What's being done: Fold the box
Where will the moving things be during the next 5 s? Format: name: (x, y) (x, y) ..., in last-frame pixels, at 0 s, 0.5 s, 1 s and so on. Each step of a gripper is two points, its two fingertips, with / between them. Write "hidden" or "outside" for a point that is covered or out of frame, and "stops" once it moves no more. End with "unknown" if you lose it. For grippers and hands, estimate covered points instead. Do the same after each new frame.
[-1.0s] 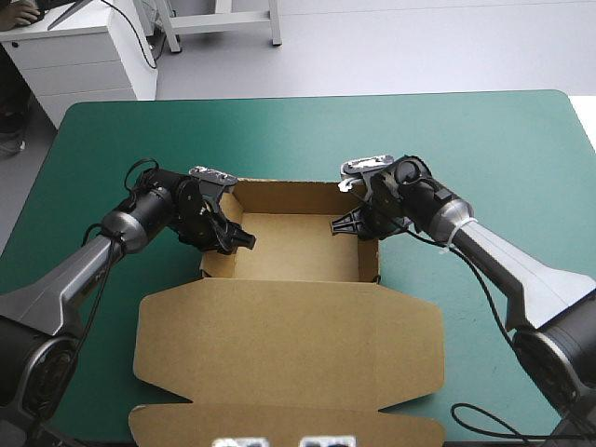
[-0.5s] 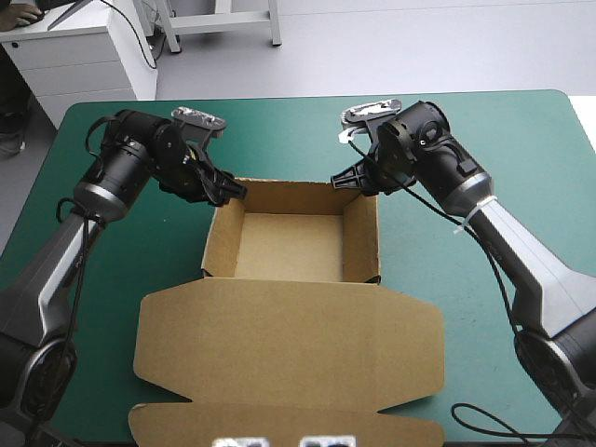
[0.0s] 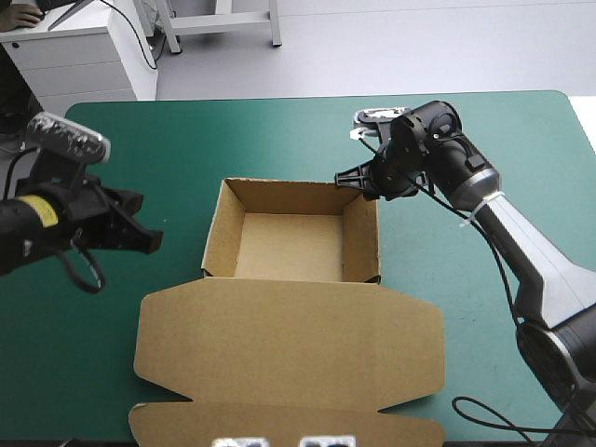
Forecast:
brown cardboard box: (290, 322) (309, 319) (356, 312) (473, 280) (525, 280) stops
left gripper: (162, 234)/(155, 250) (152, 361)/(144, 378) (163, 427)/(155, 441) stops
right gripper: (335, 175)/(337, 184) (344, 193)/(345, 203) (375, 182)/(376, 192) (489, 153)/(488, 163) outside outside outside outside (500, 351)/(500, 369) (480, 398)/(482, 416) (480, 400)/(482, 419)

